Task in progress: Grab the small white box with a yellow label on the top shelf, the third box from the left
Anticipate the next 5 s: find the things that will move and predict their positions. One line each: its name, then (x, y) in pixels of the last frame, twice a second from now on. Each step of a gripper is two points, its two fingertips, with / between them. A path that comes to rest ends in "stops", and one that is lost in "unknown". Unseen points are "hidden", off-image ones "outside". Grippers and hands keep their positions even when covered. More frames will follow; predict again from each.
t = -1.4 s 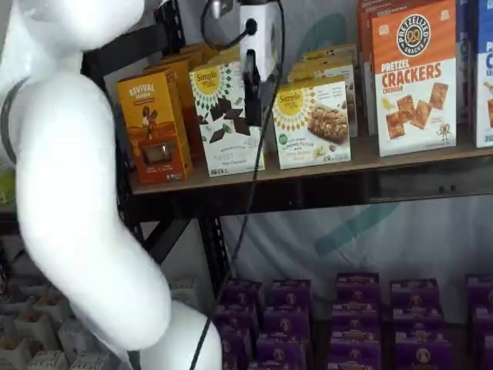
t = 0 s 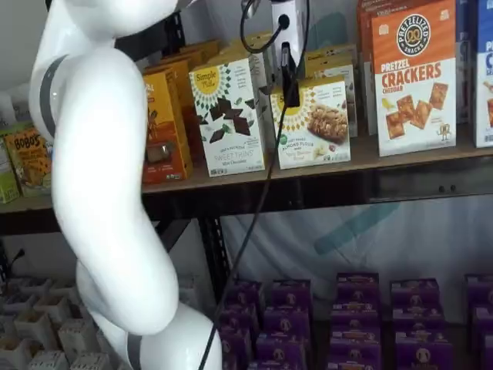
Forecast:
white and yellow almond flour bar box: (311, 124) (311, 124) (311, 124) (311, 124) (311, 124) (311, 124) (312, 123) (311, 121) (298, 128) (285, 136) (275, 142)
gripper: (293, 105)/(298, 79) (297, 106)/(303, 88) (295, 115)/(301, 100) (293, 120)/(299, 106) (295, 120)/(299, 108) (298, 120)/(301, 110) (301, 118)/(303, 109) (303, 111)/(305, 104) (291, 110)/(294, 104) (273, 115)/(277, 109) (259, 134)/(263, 127)

